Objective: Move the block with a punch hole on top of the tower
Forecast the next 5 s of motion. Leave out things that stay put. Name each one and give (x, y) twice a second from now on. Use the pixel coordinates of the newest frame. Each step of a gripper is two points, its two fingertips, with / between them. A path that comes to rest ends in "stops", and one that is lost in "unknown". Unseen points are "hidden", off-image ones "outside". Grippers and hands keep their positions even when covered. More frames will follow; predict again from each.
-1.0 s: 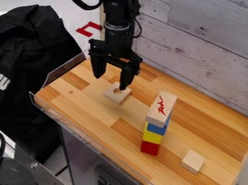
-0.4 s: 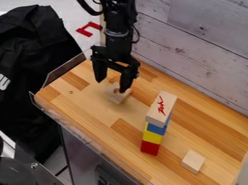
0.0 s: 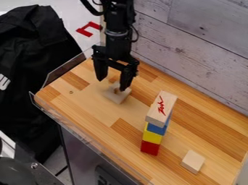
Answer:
wooden block with a hole: (117, 93) (117, 93) (117, 93) (116, 93) (115, 92) (115, 92) (115, 92) (119, 85) (120, 59) (124, 55) (133, 62)
black robot gripper: (100, 80)/(122, 91) (99, 86)/(121, 97) (98, 91)/(120, 101) (98, 92)/(119, 102) (97, 93)/(119, 102) (97, 95)/(118, 105) (98, 95)/(118, 105) (102, 89)/(124, 98) (102, 64)/(127, 72) (105, 60)/(130, 69) (115, 65)/(139, 77)

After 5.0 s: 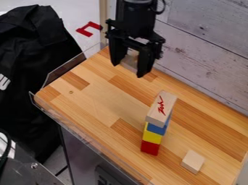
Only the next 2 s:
wooden block with a hole: (133, 62) (134, 82) (140, 90) (146, 97) (152, 105)
black robot gripper: (115, 65)/(139, 77) (112, 82)/(139, 99) (118, 90)/(144, 108) (124, 97)/(150, 116) (130, 104)/(155, 125)

